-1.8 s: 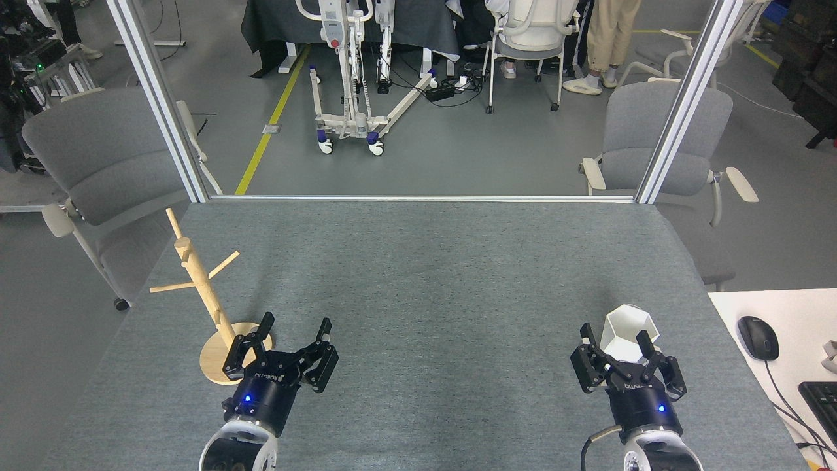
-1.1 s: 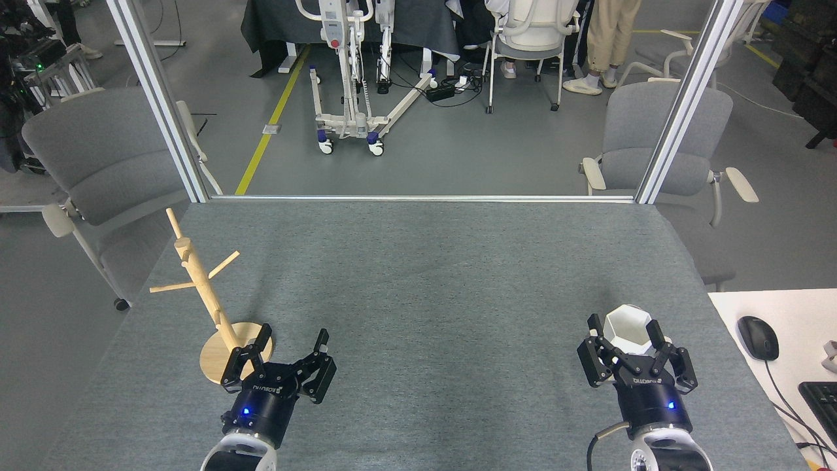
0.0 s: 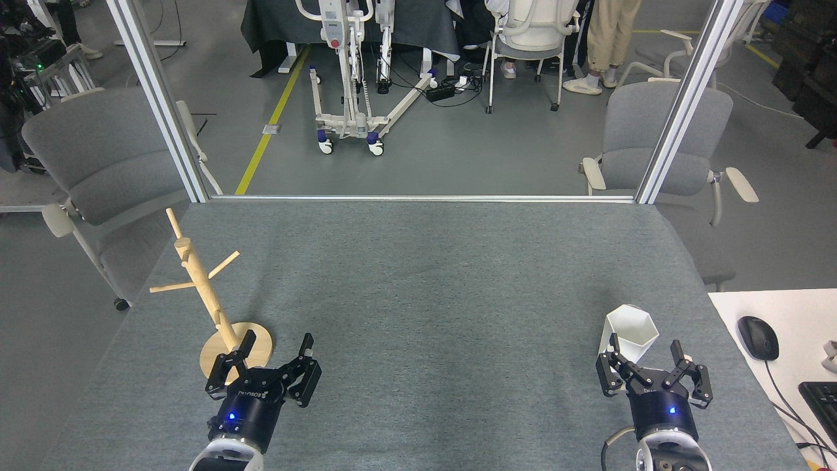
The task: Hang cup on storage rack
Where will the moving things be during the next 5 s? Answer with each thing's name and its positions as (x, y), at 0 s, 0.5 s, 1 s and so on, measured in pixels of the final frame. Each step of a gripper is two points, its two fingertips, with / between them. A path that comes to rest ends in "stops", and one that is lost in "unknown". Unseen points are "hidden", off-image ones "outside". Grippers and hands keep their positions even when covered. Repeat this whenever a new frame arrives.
robot's right gripper: (674, 345)/(617, 339) (688, 344)/(632, 346) (661, 342)/(608, 347) (656, 340)/(604, 346) (655, 334)/(604, 339) (655, 330)/(605, 334) (652, 324)/(601, 328) (651, 322)/(601, 326) (652, 323)/(601, 327) (656, 323)/(605, 326) (664, 323)/(612, 325)

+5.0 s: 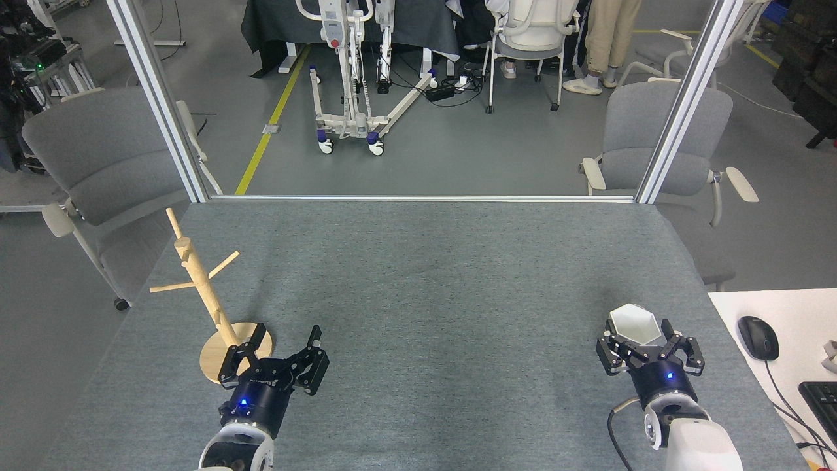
white hexagonal cup: (629, 336) (625, 335) (620, 333) (624, 316) (632, 283) (617, 253) (597, 232) (566, 239) (530, 255) (510, 267) (498, 269)
robot's left gripper: (268, 323)/(318, 326) (269, 325)/(319, 327) (270, 323)/(320, 325) (271, 322)/(321, 325) (317, 320)/(366, 333) (433, 319)/(479, 360) (508, 288)/(553, 337) (522, 270)/(561, 320) (499, 262)/(539, 306) (499, 270)/(535, 314) (496, 266)/(533, 307)
robot's right gripper: (664, 323)/(612, 325) (652, 325)/(601, 326) (625, 312)/(611, 313) (614, 290)/(614, 290) (633, 268)/(633, 268) (624, 218)/(624, 218) (607, 204)/(607, 204) (566, 212)/(566, 212) (529, 229)/(529, 229) (515, 243)/(515, 243) (497, 244)/(497, 244)

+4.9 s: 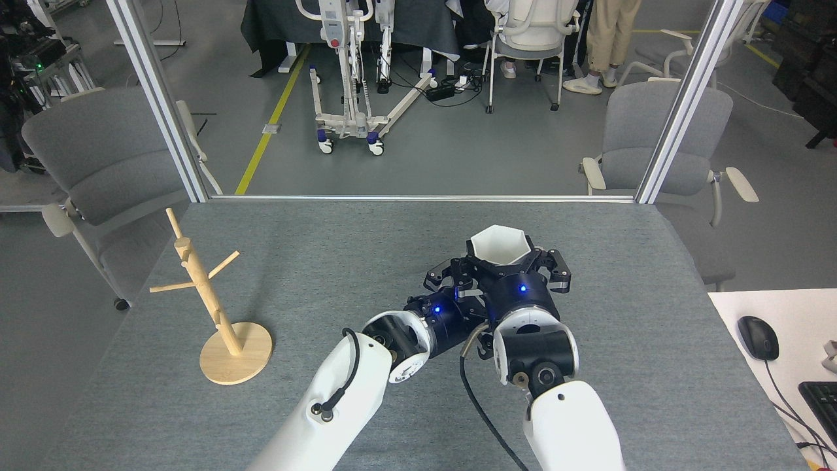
white hexagonal cup: (498, 268) (494, 273) (492, 277) (491, 279) (490, 280) (490, 280) (490, 278) (489, 273) (491, 275) (465, 278) (383, 293)
robot's left gripper: (496, 267)/(533, 309) (501, 268)/(531, 300) (515, 285)/(515, 285) (516, 286)/(516, 286) (515, 289)/(515, 289) (515, 289)/(515, 289) (515, 288)/(515, 288) (514, 282)/(514, 282) (519, 292)/(519, 292) (503, 301)/(503, 301) (410, 289)/(410, 289)
robot's right gripper: (498, 244)/(498, 244) (493, 252)/(493, 252) (490, 257)/(490, 257) (490, 258)/(490, 258) (488, 260)/(488, 260) (488, 260)/(488, 260) (516, 260)/(456, 263) (513, 249)/(453, 247) (507, 222)/(447, 217) (640, 225)/(589, 199) (721, 327)/(668, 325)

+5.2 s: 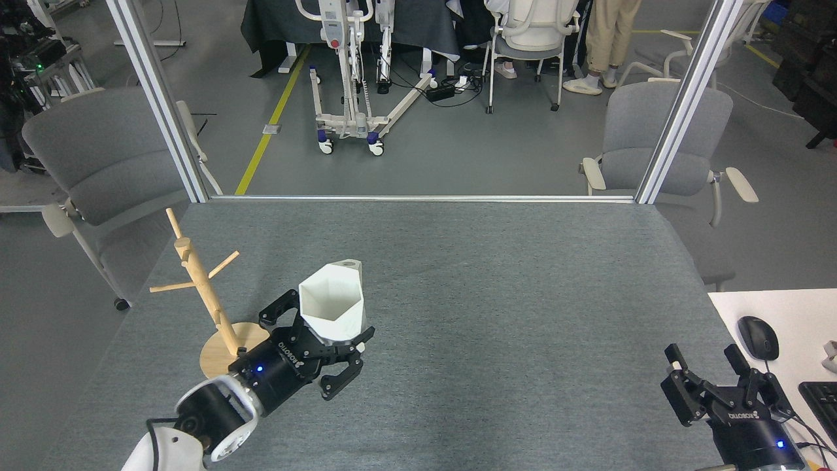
white hexagonal cup: (333, 305) (215, 340) (145, 344) (134, 335) (139, 322) (137, 321) (129, 326) (127, 322) (138, 313) (159, 312) (177, 311)
robot's left gripper: (364, 307)/(364, 307) (249, 343)/(249, 343) (167, 343)/(167, 343) (165, 326)/(165, 326) (169, 318)/(169, 318) (167, 318)/(167, 318) (159, 325)/(159, 325) (155, 319)/(155, 319) (164, 314)/(164, 314) (180, 317)/(181, 318) (152, 314)/(206, 333)
robot's right gripper: (728, 348)/(672, 349) (711, 340)/(651, 338) (673, 335)/(614, 339) (667, 335)/(609, 340) (665, 336)/(608, 341) (664, 334)/(606, 339) (664, 334)/(607, 339) (666, 334)/(609, 339) (664, 334)/(607, 339) stops

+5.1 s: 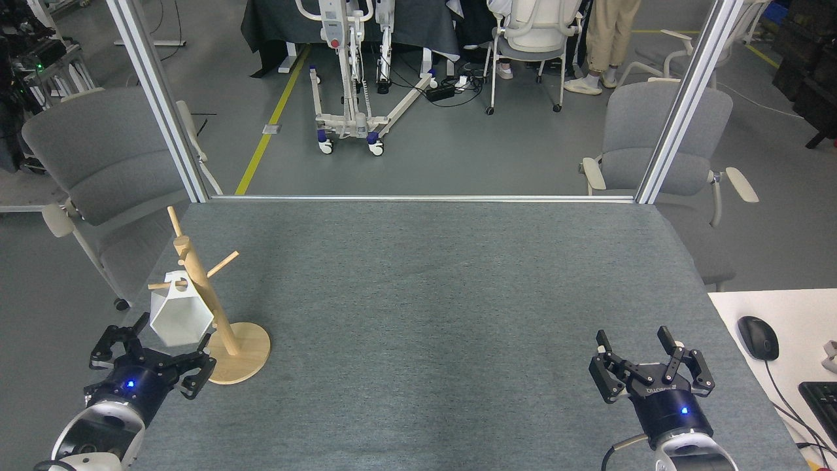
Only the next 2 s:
robot's left gripper: (156, 316)/(210, 335) (182, 338)/(233, 355) (211, 351)/(260, 366) (314, 325)/(363, 339) (325, 296)/(377, 302)
robot's right gripper: (661, 331)/(604, 335) (665, 333)/(608, 337) (668, 329)/(611, 333) (671, 323)/(613, 326) (672, 311)/(614, 314)

